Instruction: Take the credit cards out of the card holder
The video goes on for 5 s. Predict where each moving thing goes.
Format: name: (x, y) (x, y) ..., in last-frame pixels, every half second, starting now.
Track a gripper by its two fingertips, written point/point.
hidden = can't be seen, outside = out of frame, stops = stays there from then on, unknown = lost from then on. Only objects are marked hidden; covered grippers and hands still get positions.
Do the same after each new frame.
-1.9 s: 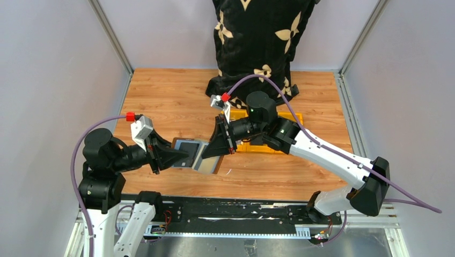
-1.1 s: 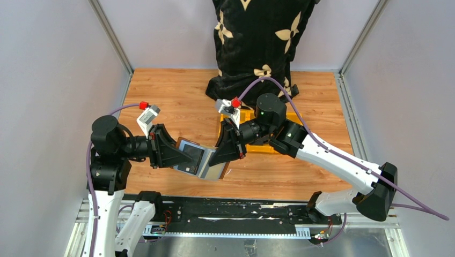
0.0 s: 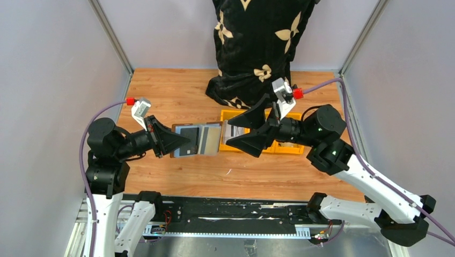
black credit card: (188, 141) (188, 136) (189, 137) (189, 140) (191, 141) (191, 140) (192, 140) (197, 142) (198, 141) (223, 132) (258, 122)
gold credit card: (210, 141) (206, 132) (206, 134) (208, 143) (207, 146) hidden hidden (210, 144) stops
robot's right gripper: (224, 139)/(226, 121) (198, 148)/(200, 139) (194, 146)/(193, 141) (192, 142)/(192, 142) (197, 149)/(196, 148) (202, 153)/(198, 147) (196, 146)/(196, 146) (202, 148)/(202, 148) (200, 148)/(198, 145) (222, 139)/(222, 139) (258, 125)/(258, 125)

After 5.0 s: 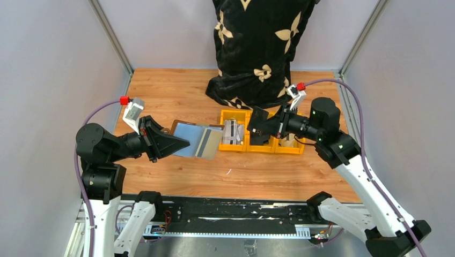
black credit card: (258, 121) (260, 131) (260, 132) (259, 133) (259, 133) hidden hidden hidden hidden hidden hidden
robot's right gripper: (257, 125)/(257, 125) (262, 137)/(262, 137) (258, 137)/(258, 137) (254, 121)/(267, 121) (227, 143)/(227, 126) (225, 153)/(213, 132) (223, 160)/(216, 146) (216, 158)/(212, 148) (218, 162)/(213, 153) (216, 159)/(212, 152) (213, 155)/(211, 149)

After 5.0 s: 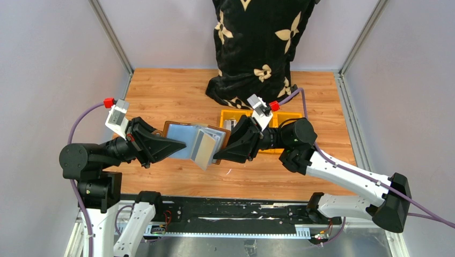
brown card holder with blue sleeves: (196, 143) (195, 139) (192, 141) (179, 134) (172, 139) (184, 151) (195, 159) (198, 157) (196, 154) (185, 153) (183, 156)
gold credit card: (203, 150) (205, 143) (202, 145) (191, 138) (174, 141) (175, 151) (181, 158) (185, 157) (185, 153) (181, 155) hidden
robot's left gripper: (186, 141)/(186, 142) (186, 141)/(186, 142) (186, 140)/(186, 141) (175, 127)/(187, 149) (174, 133)/(188, 153) (183, 147)/(186, 155) (188, 147)/(187, 160) (188, 148)/(187, 151) (188, 141)/(188, 143) (188, 136)/(188, 138) (187, 136)/(188, 138)
robot's right gripper: (213, 155)/(211, 149) (207, 144)/(207, 141) (199, 146)/(199, 144) (194, 138)/(195, 138) (180, 138)/(180, 137) (199, 163)/(199, 162) (209, 165)/(209, 164) (209, 164)/(209, 163) (209, 163)/(209, 163) (224, 147)/(224, 135) (211, 155)/(211, 138)

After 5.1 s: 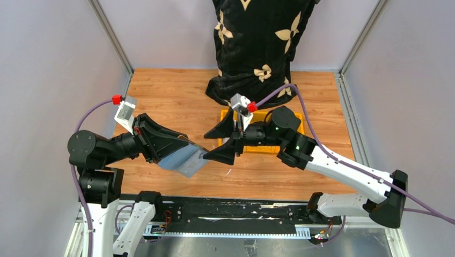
brown card holder with blue sleeves: (183, 157) (186, 160) (191, 157) (196, 154) (197, 154) (197, 143) (196, 131) (195, 126) (194, 127) (194, 130) (195, 131)
gold credit card: hidden (178, 161) (184, 158) (189, 155) (188, 156) (189, 143) (188, 132) (187, 129) (187, 130) (188, 134) (190, 135)
robot's left gripper: (188, 137)/(188, 140) (187, 139)/(187, 141) (184, 136)/(188, 159) (187, 149)/(189, 161) (190, 149)/(190, 159) (191, 147)/(191, 147) (189, 130)/(189, 130) (190, 129)/(190, 129) (189, 132)/(189, 132) (190, 134)/(190, 136) (191, 135)/(191, 136)
robot's right gripper: (203, 155)/(203, 137) (181, 166)/(179, 155) (189, 159)/(189, 159) (193, 160)/(193, 160) (192, 161)/(192, 161) (198, 159)/(198, 145) (215, 141)/(216, 127) (196, 143)/(198, 134) (193, 138)/(193, 134) (194, 139)/(194, 139) (200, 142)/(200, 142)

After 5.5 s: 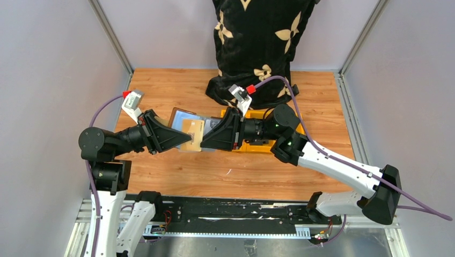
gold credit card: (192, 135) (191, 134) (195, 136) (198, 135) (224, 127) (252, 118) (278, 127) (287, 136) stops
robot's left gripper: (191, 134)/(191, 135) (191, 134)/(190, 135) (191, 134)/(191, 135) (190, 133)/(190, 134) (190, 132)/(190, 132) (189, 133)/(189, 133) (189, 133)/(190, 134) (189, 134)/(190, 135) (189, 135)/(190, 136) (188, 132)/(189, 133) (186, 124)/(186, 125)
robot's right gripper: (200, 143)/(200, 140) (199, 134)/(199, 134) (202, 137)/(202, 137) (206, 139)/(205, 137) (200, 134)/(200, 134) (242, 123)/(242, 123) (285, 128)/(285, 128) (289, 129)/(289, 129) (280, 131)/(284, 131) (272, 113)/(285, 115) (215, 145)/(215, 132)

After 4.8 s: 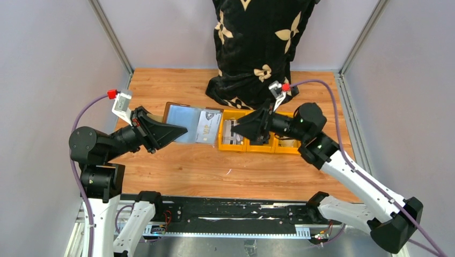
brown card holder with blue sleeves: (193, 124) (191, 123) (192, 124) (194, 142) (192, 164) (185, 169) (185, 159) (188, 151) (195, 147) (201, 154) (205, 165)
robot's left gripper: (186, 126)/(186, 127) (185, 125)/(185, 126) (181, 120)/(188, 134) (173, 125)/(186, 151) (188, 144)/(192, 164) (192, 161)/(192, 161) (187, 151)/(188, 151) (186, 139)/(186, 140) (186, 135)/(190, 147) (189, 146)/(192, 160) (193, 154)/(194, 161)
robot's right gripper: (232, 126)/(238, 119) (205, 145)/(205, 133) (204, 133)/(204, 133) (214, 147)/(214, 147) (204, 161)/(204, 161) (201, 167)/(201, 165) (208, 162)/(209, 148) (200, 149)/(201, 140) (205, 137)/(205, 137) (209, 151)/(209, 151) (203, 156)/(203, 156)

